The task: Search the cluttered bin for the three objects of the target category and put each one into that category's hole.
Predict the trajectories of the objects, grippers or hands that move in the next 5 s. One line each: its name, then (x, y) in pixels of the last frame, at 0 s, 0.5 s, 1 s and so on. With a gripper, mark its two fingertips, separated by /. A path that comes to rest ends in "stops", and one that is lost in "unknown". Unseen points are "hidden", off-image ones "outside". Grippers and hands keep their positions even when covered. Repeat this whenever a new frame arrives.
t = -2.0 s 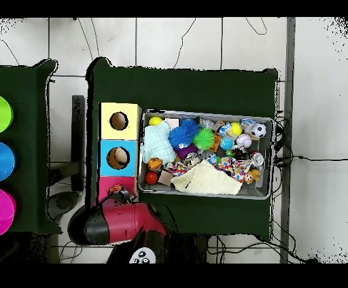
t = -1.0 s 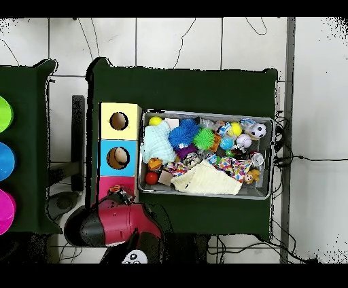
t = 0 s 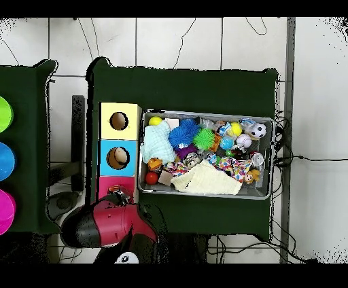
gripper: (127, 192)/(127, 192) (127, 192)/(127, 192) (127, 192)/(127, 192) (127, 192)/(127, 192) (126, 192)/(126, 192) (125, 192)/(125, 192) (123, 192)/(123, 192) (123, 191)/(123, 191) (123, 191)/(123, 191) (122, 191)/(122, 191) (117, 194)/(117, 194)

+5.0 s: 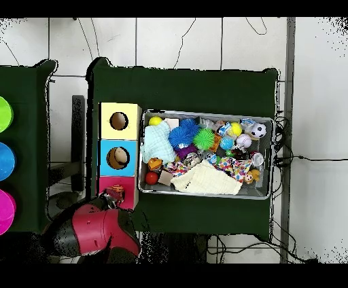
gripper: (116, 194)/(116, 194) (120, 192)/(120, 192) (122, 190)/(122, 190) (121, 190)/(121, 190) (116, 195)/(116, 195) (117, 196)/(117, 196) (120, 191)/(120, 191) (122, 190)/(122, 190) (123, 189)/(123, 189) (123, 189)/(123, 189) (127, 181)/(127, 181)

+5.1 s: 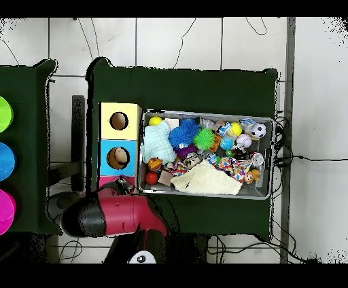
gripper: (126, 182)/(126, 182) (149, 170)/(149, 170) (166, 146)/(166, 146) (177, 129)/(177, 129) (202, 126)/(202, 126) (225, 128)/(225, 128) (224, 134)/(232, 126) (234, 129)/(234, 129) (239, 147)/(239, 147) (248, 155)/(248, 152) (250, 160)/(250, 148)

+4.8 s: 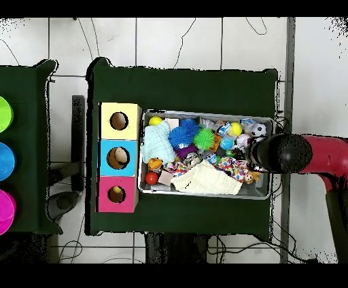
gripper: (251, 161)/(251, 149) (239, 156)/(238, 145) (231, 153)/(230, 142) (235, 151)/(235, 140) (247, 151)/(248, 140) (257, 159)/(258, 148) (261, 167)/(261, 156) (256, 168)/(257, 157) (248, 166)/(248, 156) (245, 172)/(245, 162) (246, 183)/(246, 173)

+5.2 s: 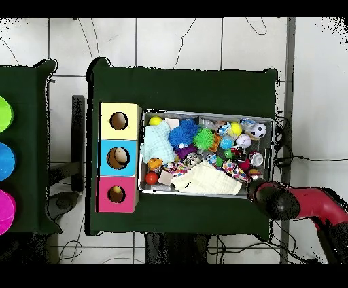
gripper: (246, 186)/(246, 176) (240, 186)/(239, 176) (245, 186)/(245, 177) (261, 188)/(262, 178) (254, 188)/(254, 178) (241, 181)/(240, 171) (238, 181)/(237, 172) (242, 181)/(242, 171) (248, 180)/(248, 171) (243, 180)/(242, 171) (246, 180)/(245, 171)

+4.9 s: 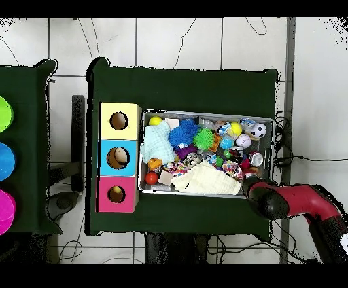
gripper: (243, 180)/(241, 171) (256, 181)/(256, 171) (271, 182)/(270, 171) (263, 175)/(263, 164) (252, 171)/(251, 160) (255, 169)/(255, 159) (258, 170)/(258, 160) (250, 170)/(250, 160) (248, 170)/(247, 160) (257, 173)/(256, 164) (262, 185)/(262, 175)

